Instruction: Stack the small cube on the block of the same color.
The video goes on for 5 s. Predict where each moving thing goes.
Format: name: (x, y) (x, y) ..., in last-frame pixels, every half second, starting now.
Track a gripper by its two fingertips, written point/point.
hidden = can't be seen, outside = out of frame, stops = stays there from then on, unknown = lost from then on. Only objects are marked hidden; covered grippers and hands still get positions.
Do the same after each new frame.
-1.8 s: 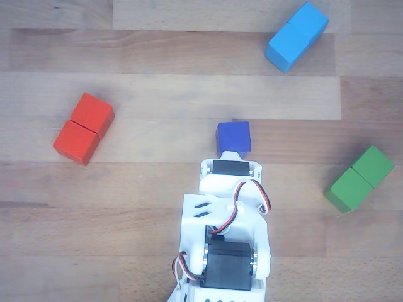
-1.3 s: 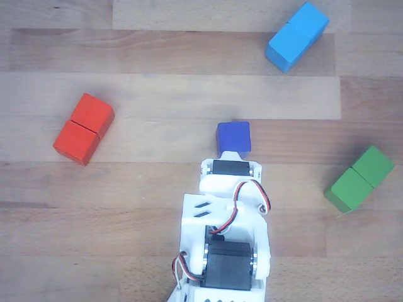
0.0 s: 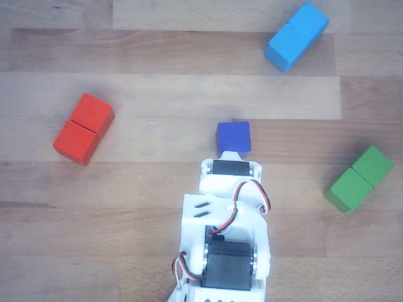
white robot gripper: (228, 155)/(233, 155) (228, 155)/(233, 155) (234, 125)/(240, 125) outside outside outside outside outside outside outside outside

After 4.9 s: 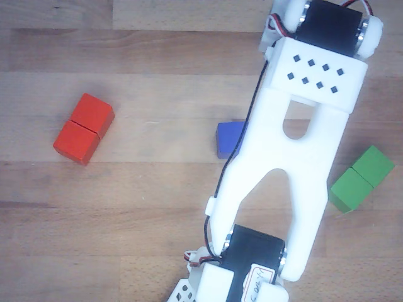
white robot gripper: outside outside (244, 30)/(251, 30) (239, 72)/(245, 72) (233, 120)/(239, 120) (231, 143)/(236, 143) (230, 153)/(235, 153) stops

